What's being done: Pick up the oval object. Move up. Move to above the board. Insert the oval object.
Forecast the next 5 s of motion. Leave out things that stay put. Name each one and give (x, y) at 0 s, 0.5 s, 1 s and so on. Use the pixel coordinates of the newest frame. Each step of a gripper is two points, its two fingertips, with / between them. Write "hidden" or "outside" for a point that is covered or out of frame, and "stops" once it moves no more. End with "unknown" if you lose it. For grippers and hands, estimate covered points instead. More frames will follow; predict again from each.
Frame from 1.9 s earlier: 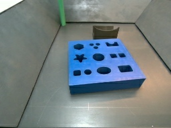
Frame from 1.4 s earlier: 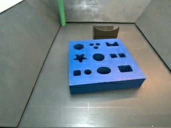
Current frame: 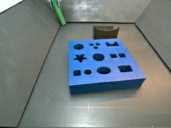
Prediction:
green oval peg: (59, 12) (59, 12) (60, 12) (60, 11) (61, 9) (61, 7) (60, 5) (60, 2) stops
gripper: (60, 7)/(52, 7) (60, 6)/(54, 6) (61, 6)/(55, 6) (62, 3)/(56, 4) outside outside outside outside stops

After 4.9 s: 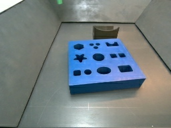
green oval peg: (60, 2) (60, 2) (60, 2) (60, 2) (59, 2) (59, 2) (60, 3) (64, 4) (68, 5) (75, 7) (81, 10)

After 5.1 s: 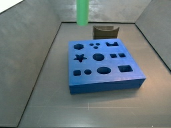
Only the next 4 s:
green oval peg: (83, 10) (94, 16) (106, 21) (109, 25) (110, 29) (109, 34) (109, 40) (107, 48) (106, 57)
gripper: outside outside outside (125, 9)/(109, 7) (119, 18)/(109, 14) (114, 27)/(109, 22) (114, 33)/(110, 28) (112, 42)/(108, 36) (109, 55)/(107, 48)

